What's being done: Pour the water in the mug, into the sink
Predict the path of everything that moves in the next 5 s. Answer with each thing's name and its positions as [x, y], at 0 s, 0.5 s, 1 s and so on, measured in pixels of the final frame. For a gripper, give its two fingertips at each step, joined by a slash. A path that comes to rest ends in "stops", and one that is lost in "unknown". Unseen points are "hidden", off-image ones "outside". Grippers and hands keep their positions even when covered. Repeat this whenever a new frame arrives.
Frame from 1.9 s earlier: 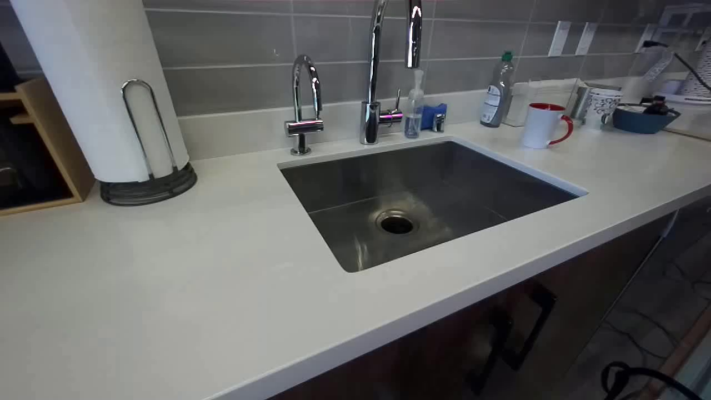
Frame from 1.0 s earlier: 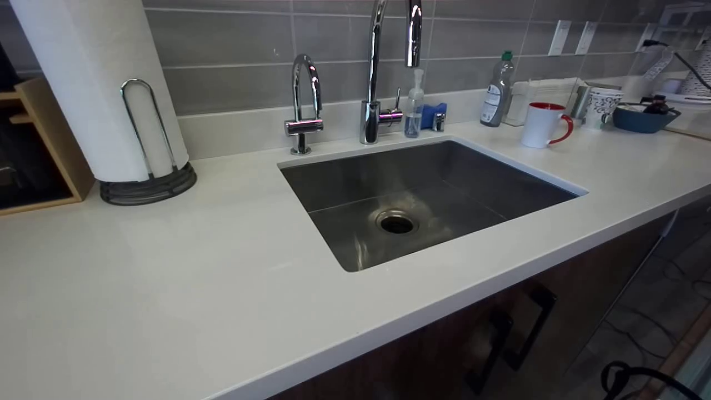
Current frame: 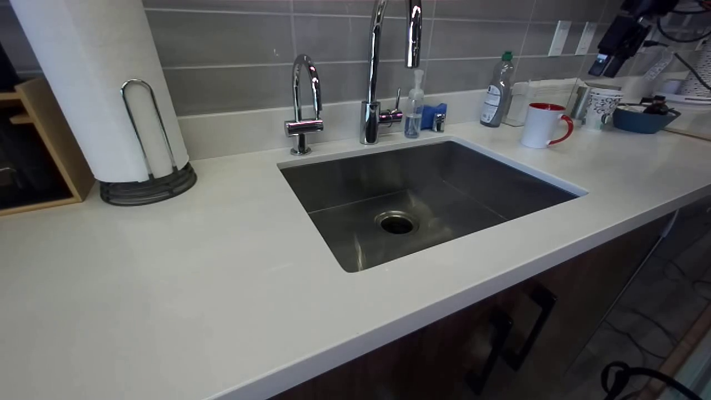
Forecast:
gripper: [609, 77]/[595, 76] [607, 94]/[592, 97] [606, 94]/[591, 97] [594, 115]/[579, 119] [588, 126]/[572, 131] [580, 130]/[566, 134] [571, 133]/[563, 135] [568, 136]/[564, 138] [567, 136]/[563, 137] stops

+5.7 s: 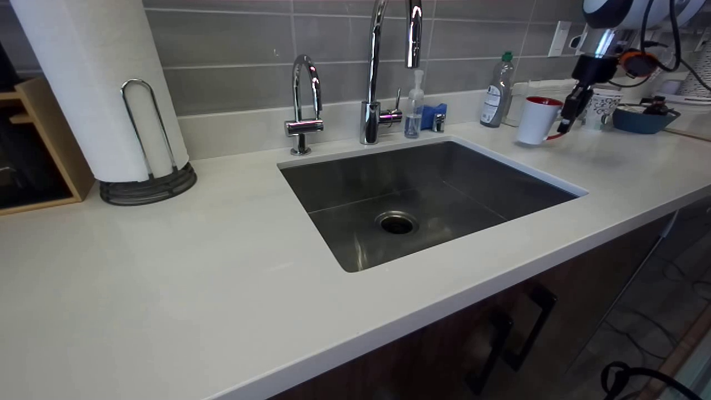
white mug with red handle: [540, 121] [537, 120] [527, 116] [518, 111] [515, 108] [512, 112] [508, 117] [507, 115] [509, 108] [508, 103] [503, 102]
gripper: [565, 131]/[563, 133] [567, 128]/[566, 130] [554, 120]/[554, 124] [544, 110]/[544, 114] [543, 108]/[543, 112] [542, 110]/[543, 115] [536, 116]/[537, 120] [537, 110]/[537, 115] [540, 100]/[540, 106] [542, 90]/[543, 97] [536, 90]/[537, 97]

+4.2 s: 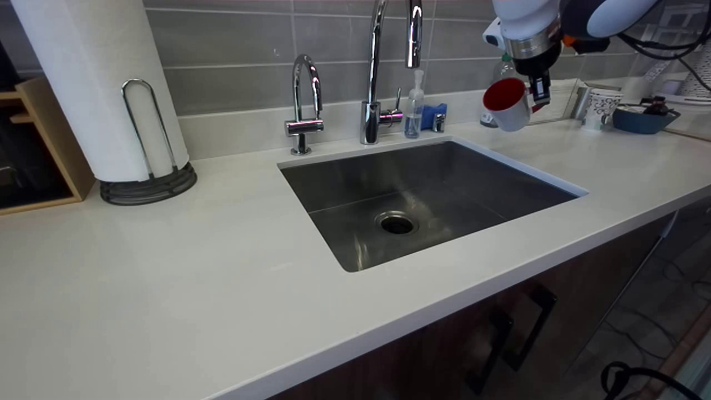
white mug with red handle: [510, 104] [507, 101] [501, 102] [495, 103] [490, 103] hidden hidden hidden hidden hidden hidden
gripper: [542, 95]/[542, 102] [540, 89]/[541, 96] [533, 91]/[535, 98] [526, 91]/[528, 98] [521, 88]/[523, 96] [520, 83]/[522, 91] [527, 75]/[529, 83] [532, 65]/[534, 74] [531, 65]/[533, 74] [529, 66]/[531, 75] [519, 80]/[521, 88]

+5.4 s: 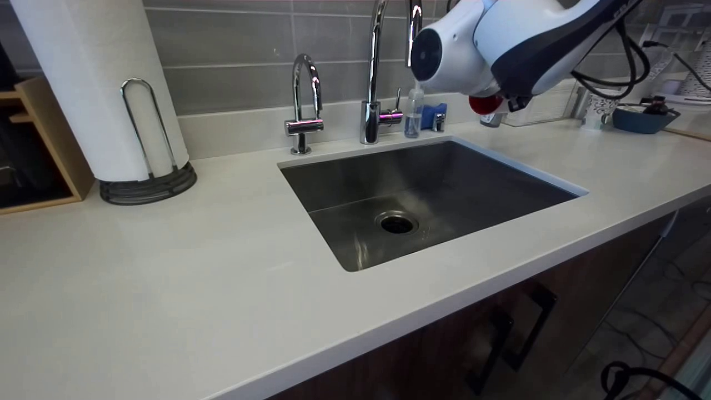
white mug with red handle: [494, 93] [513, 84] [533, 78] [545, 82] [548, 89] [547, 96] [542, 102] [539, 106] [531, 112] [523, 116] [516, 119]
gripper: [529, 78]/[531, 86] [546, 71]/[546, 79] [567, 76]/[564, 82] [577, 86]/[574, 91] [579, 97]/[575, 100] [578, 101]/[575, 104] [570, 111]/[566, 113] [565, 116]/[561, 117] [555, 122]/[551, 123] [543, 127]/[540, 128] [539, 129]/[536, 130]

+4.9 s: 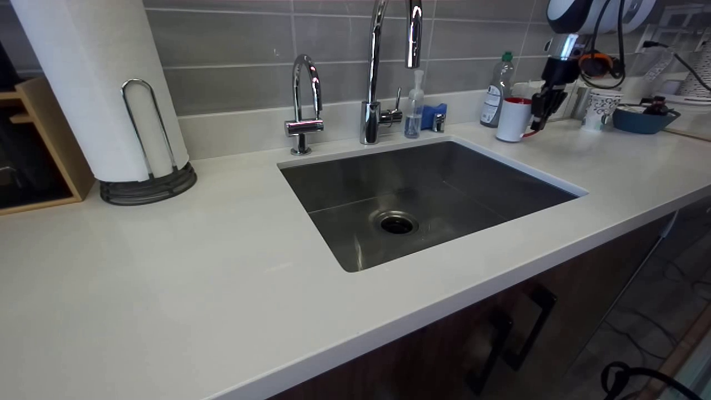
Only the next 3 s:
gripper: [540, 129]/[536, 130] [539, 130]/[535, 131] [538, 131]/[535, 132] [544, 124]/[533, 127] [565, 103]/[543, 105] [590, 82]/[561, 84] [605, 70]/[575, 76]

